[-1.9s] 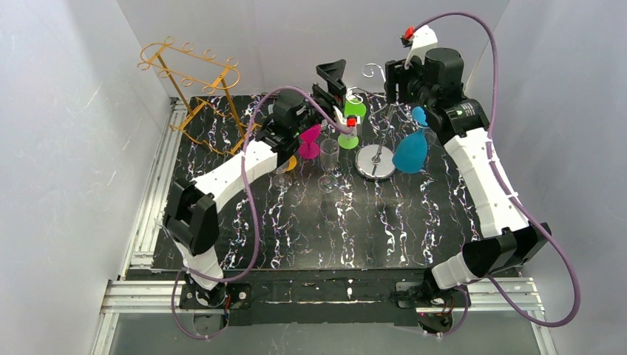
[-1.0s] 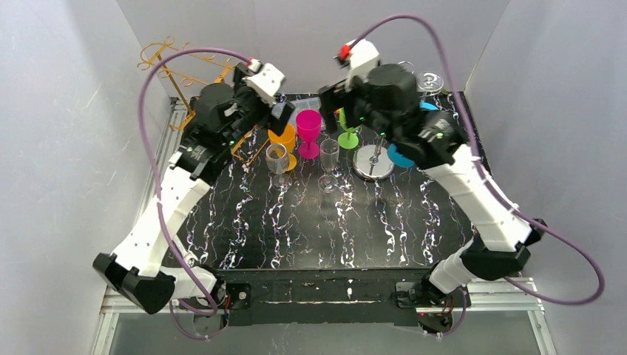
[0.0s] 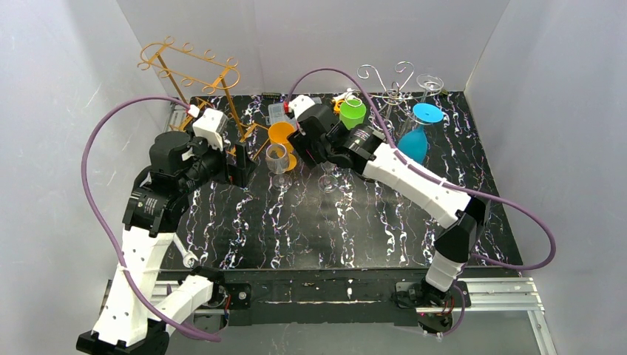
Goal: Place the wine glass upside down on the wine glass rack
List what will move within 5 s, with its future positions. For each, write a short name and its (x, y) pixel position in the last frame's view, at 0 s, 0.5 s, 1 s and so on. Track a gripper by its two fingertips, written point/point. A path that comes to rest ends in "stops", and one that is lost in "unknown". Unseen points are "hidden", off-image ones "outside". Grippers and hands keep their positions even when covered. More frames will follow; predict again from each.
clear wine glass: (329, 163) (329, 163) (329, 163) (329, 163) (329, 163) (329, 163) (329, 163) (327, 157) (322, 141) (313, 136) (305, 141)
robot's left gripper: (229, 151)/(258, 164) (234, 154)/(261, 169) (234, 155)/(261, 170) (234, 154)/(262, 169) (235, 153)/(262, 168) (236, 152)/(263, 166) (236, 152)/(263, 167) (234, 153)/(261, 167) (242, 158)/(267, 173) (262, 160)/(282, 174) (270, 164)/(287, 177)
robot's right gripper: (308, 155)/(327, 140) (308, 159)/(322, 147) (307, 154)/(320, 144) (311, 155)/(323, 145) (314, 154)/(326, 145) (316, 154)/(327, 145) (321, 150)/(330, 143) (320, 156)/(322, 154) (327, 149)/(329, 147) (324, 131)/(326, 130) (312, 136)/(314, 134)

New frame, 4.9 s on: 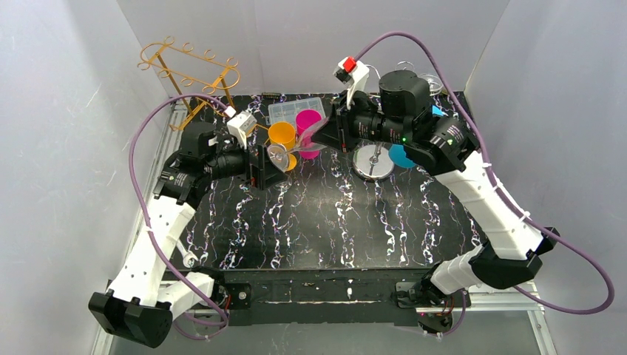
clear wine glass: (305, 140) (304, 145) (302, 158) (292, 180) (283, 188) (282, 183) (301, 175) (342, 163) (375, 159) (391, 151) (389, 146)
robot's left gripper: (269, 164)/(287, 177) (276, 165)/(279, 167) (269, 158)/(270, 159) (262, 148)/(263, 150) (265, 141)/(266, 143) (265, 135)/(266, 137) (261, 121)/(271, 149) (256, 129)/(273, 165) (258, 135)/(275, 170) stops
robot's right gripper: (313, 136)/(315, 134) (312, 141)/(314, 139) (312, 175)/(325, 164) (324, 182)/(342, 164) (292, 190)/(307, 174) (274, 204)/(291, 187) (284, 195)/(297, 183) (334, 186)/(351, 177) (369, 178)/(388, 174) (375, 171)/(396, 170) (377, 165)/(396, 164)

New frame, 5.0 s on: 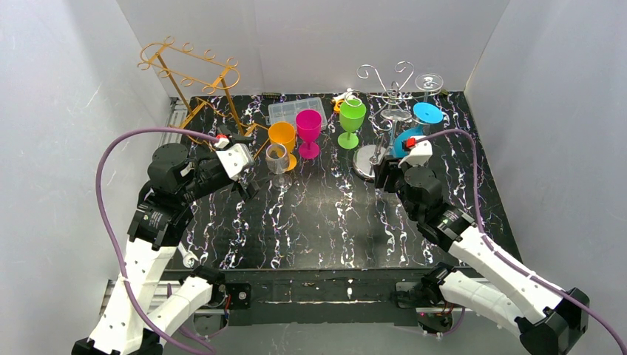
clear wine glass: (389, 146) (387, 146) (392, 138) (383, 138) (380, 138) (378, 139) (379, 142) (382, 147) (383, 149) (375, 140) (376, 141)
robot's right gripper: (376, 165)/(396, 164) (370, 160)/(389, 159) (376, 155)/(395, 154) (368, 157)/(386, 155) (367, 157)/(384, 155) (362, 160)/(380, 156) (366, 163)/(383, 158) (371, 167)/(388, 164) (370, 169)/(388, 167) (368, 173)/(392, 170) (371, 146)/(393, 140)

